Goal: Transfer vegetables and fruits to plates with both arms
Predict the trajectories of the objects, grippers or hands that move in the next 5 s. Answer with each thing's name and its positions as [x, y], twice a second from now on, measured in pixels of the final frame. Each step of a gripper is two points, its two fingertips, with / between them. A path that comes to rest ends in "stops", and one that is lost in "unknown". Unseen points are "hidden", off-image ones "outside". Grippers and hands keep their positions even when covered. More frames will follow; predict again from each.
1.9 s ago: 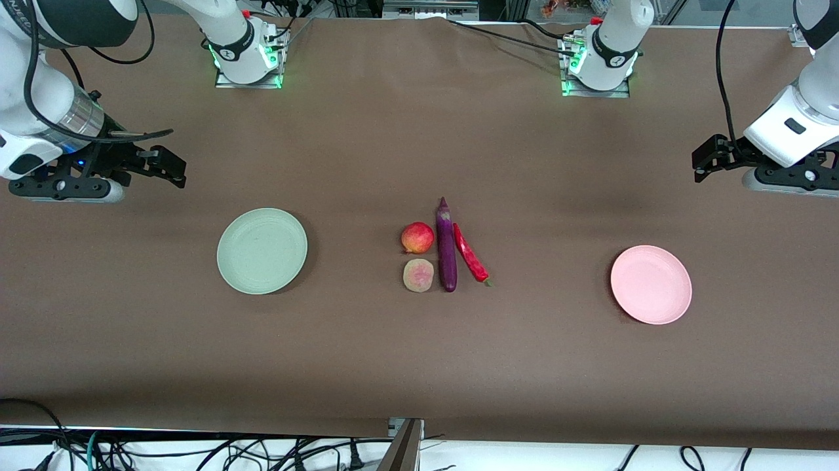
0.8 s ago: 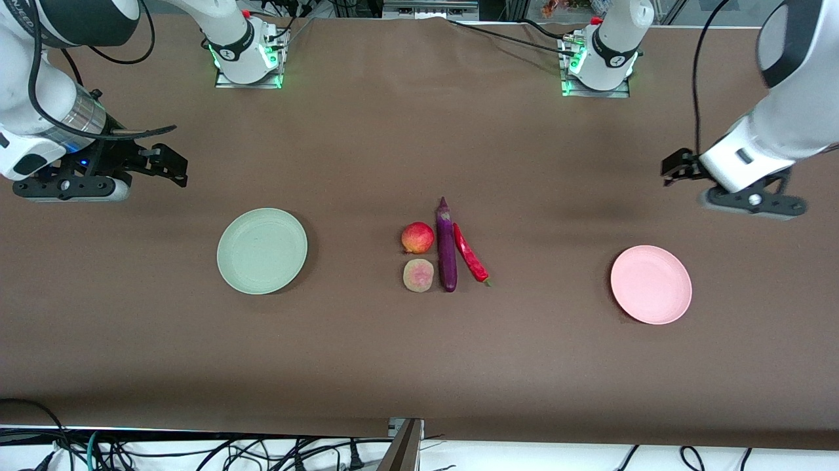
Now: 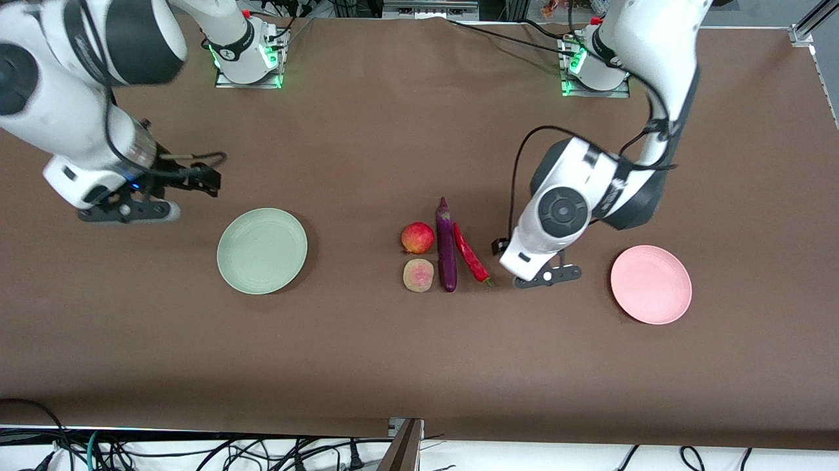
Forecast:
red pomegranate: [417, 238] [417, 238] [417, 238] [417, 238] [417, 238] [417, 238] [415, 239] [381, 239] [287, 240] [229, 247] [234, 250]
red chili pepper: [471, 255] [471, 255] [471, 255] [473, 255] [569, 255] [637, 259] [645, 270] stops
robot's left gripper: [503, 251]/[541, 243] [473, 278]/[503, 261] [466, 271]/[484, 262] [480, 272]/[489, 268] [559, 273]/[570, 271] [649, 279]/[661, 280] [632, 277]/[660, 281] [643, 280]/[681, 285] [632, 281]/[670, 288] [536, 259]/[575, 264] [448, 242]/[483, 241]
robot's right gripper: [166, 196]/[214, 194] [224, 213]/[267, 211] [334, 237]/[372, 241] [376, 238]/[410, 247] [386, 235]/[419, 247] [399, 234]/[429, 246] [403, 235]/[427, 245] [375, 239]/[401, 248] [270, 245]/[299, 245] [207, 253]/[234, 247] [219, 254]/[246, 249]

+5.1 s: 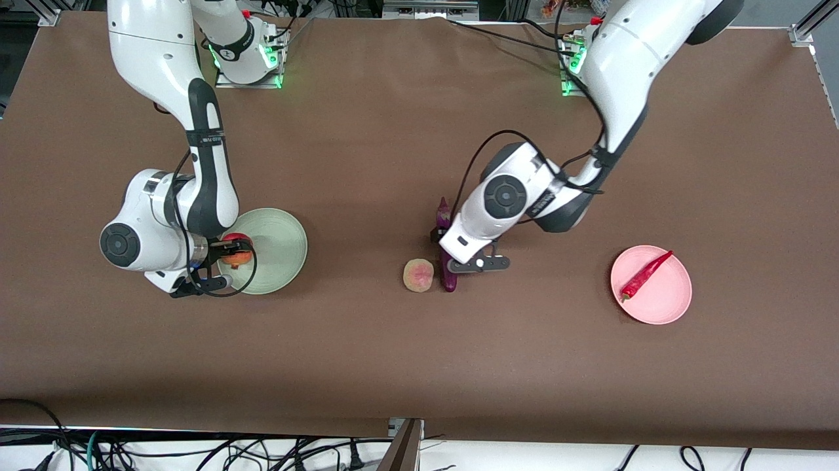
pale pink peach: [418, 275] [418, 275] [418, 275] [418, 275] [418, 275] [413, 274] [337, 275] [281, 259] [265, 249] stops
purple eggplant: [446, 246] [509, 256] [572, 265] [643, 268] [665, 267] [655, 269] stops
robot's left gripper: [441, 241]/[476, 239] [442, 243]/[464, 242] [511, 258]/[526, 256] [628, 263]/[642, 264] [655, 263]/[668, 264] [643, 265]/[676, 269] [670, 269]/[715, 273] [686, 208]/[744, 212] [703, 179]/[756, 177] [688, 174]/[741, 174] [689, 174]/[743, 174]
robot's right gripper: [220, 254]/[246, 249] [223, 262]/[258, 258] [314, 248]/[349, 254] [384, 262]/[418, 271] [396, 273]/[429, 280] [401, 271]/[426, 276] [324, 278]/[351, 278] [263, 261]/[291, 256] [251, 254]/[277, 249] [249, 247]/[284, 243] [181, 211]/[227, 207]

